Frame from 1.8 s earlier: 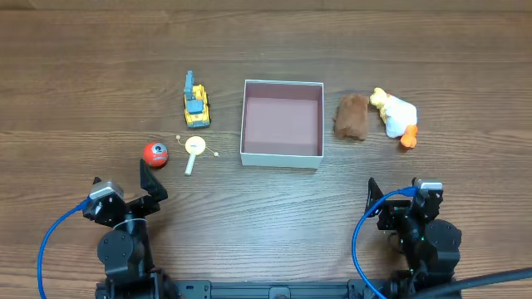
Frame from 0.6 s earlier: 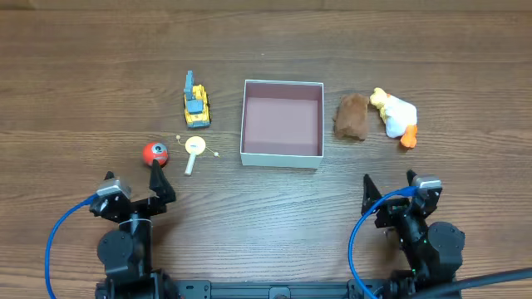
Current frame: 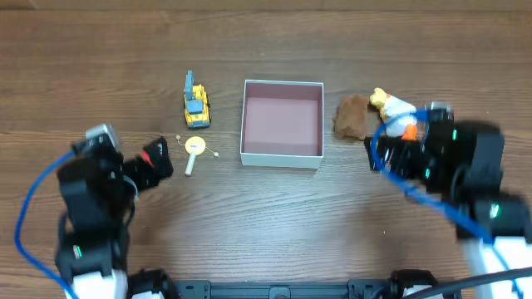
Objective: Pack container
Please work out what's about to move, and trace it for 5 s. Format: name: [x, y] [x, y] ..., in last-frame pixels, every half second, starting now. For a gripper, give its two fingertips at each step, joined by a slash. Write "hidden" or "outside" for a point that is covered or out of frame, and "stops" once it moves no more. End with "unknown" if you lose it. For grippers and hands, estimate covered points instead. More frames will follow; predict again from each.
brown plush toy: [352, 117] [352, 117] [352, 117] [353, 100] [319, 94] [262, 126] stops
white and yellow plush duck: [396, 116] [396, 116] [396, 116] [396, 116] [396, 116] [396, 116] [396, 116] [396, 116] [377, 110] [333, 98] [311, 99]
robot's left gripper: [123, 156]/[162, 142] [135, 150]/[170, 132] stops
robot's right gripper: [368, 145]/[409, 146] [346, 109]/[383, 116] [340, 109]/[377, 115] [351, 121]/[363, 124] [301, 89]/[316, 89] [256, 127]/[280, 127] [268, 94]/[308, 90] [401, 92]/[439, 108] [398, 125]/[402, 126] [365, 99]/[369, 100] [306, 113]/[310, 114]

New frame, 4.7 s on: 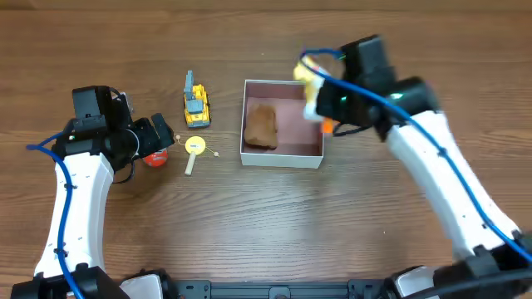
white and yellow plush duck: [316, 93] [308, 102] [299, 111] [293, 119] stops
yellow and grey toy truck: [196, 102] [196, 102] [196, 102] [196, 102] [196, 102] [196, 102] [201, 93] [207, 82] [305, 108] [293, 144] [285, 147]
robot's left gripper: [136, 151]/[171, 132] [136, 151]/[171, 132] [136, 151]/[171, 132] [149, 138]/[183, 124] [172, 90]/[209, 83] [185, 111]/[212, 107] [186, 110]/[204, 109] [186, 96]/[204, 97] [282, 104]/[293, 121] [282, 129]/[285, 146] [275, 135]/[280, 156]
robot's right gripper: [325, 105]/[330, 106] [300, 114]/[318, 118] [309, 89]/[341, 94] [394, 92]/[434, 115] [392, 93]/[432, 116] [392, 93]/[432, 116] [392, 96]/[432, 119] [392, 99]/[432, 122] [392, 102]/[432, 124] stops

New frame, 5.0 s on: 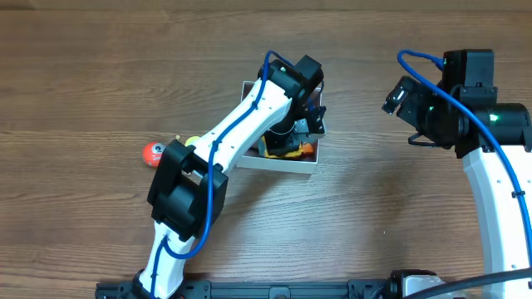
white box with pink interior: [278, 127] [278, 129] [278, 130] [278, 130] [278, 130] [278, 130] [278, 130] [278, 130] [278, 130] [273, 137] [268, 142]
brown plush toy: hidden hidden [255, 129] [255, 129] [255, 129] [255, 129] [255, 129] [255, 129] [255, 129] [249, 135] [244, 139]
white and yellow plush duck: [292, 120] [291, 121] [290, 122] [290, 122] [290, 122] [290, 122] [290, 122] [290, 122] [290, 122] [288, 128] [284, 132]
yellow and grey toy truck: [285, 147] [285, 149] [284, 150] [284, 150] [284, 150] [284, 150] [284, 150] [284, 150] [284, 150] [278, 158] [274, 163]
red toy ball: [155, 154] hidden hidden hidden hidden [192, 103] [234, 116] [277, 130] [275, 129] [269, 136] [267, 141]
robot's left gripper: [275, 135]/[280, 156] [226, 76]/[265, 111] [126, 162]/[177, 161] [137, 159]/[173, 150] [157, 161]/[159, 161] [253, 80]/[262, 84] [291, 110]/[301, 117] [259, 110]/[292, 129] [281, 100]/[284, 102] [279, 129]/[280, 130] [274, 111]/[289, 118]

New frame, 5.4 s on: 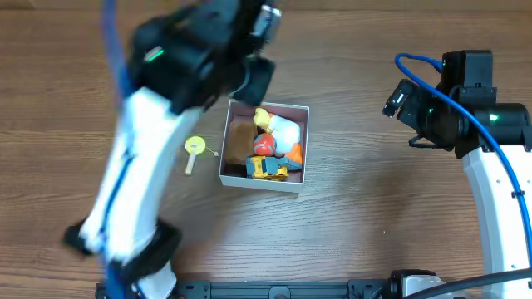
yellow rattle drum: [194, 151] [194, 151] [194, 151] [203, 147] [243, 125] [270, 115] [278, 126] stops
robot's left gripper: [242, 76]/[266, 85] [167, 143]/[206, 146] [178, 166]/[206, 169] [192, 166]/[195, 167] [196, 121]/[199, 121] [263, 137]/[281, 141] [179, 97]/[235, 107] [88, 148]/[159, 152] stops
robot's right gripper: [391, 108]/[433, 128] [385, 108]/[427, 126] [383, 112]/[425, 130] [383, 112]/[425, 130] [383, 113]/[425, 131] [383, 114]/[425, 132] [379, 111]/[422, 121] [425, 196]/[483, 184] [423, 197]/[480, 187] [360, 181]/[403, 167] [354, 188]/[394, 176]

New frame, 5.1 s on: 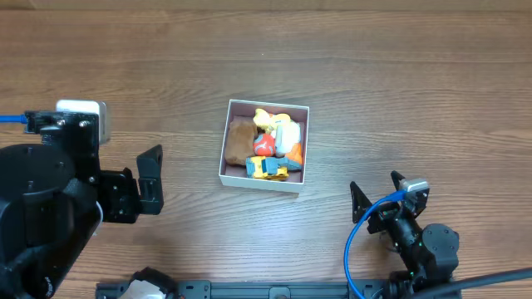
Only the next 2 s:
robot's left gripper: [88, 147]/[160, 151] [88, 147]/[160, 151] [41, 134]/[104, 111] [113, 177]/[153, 161] [121, 180]/[157, 164]

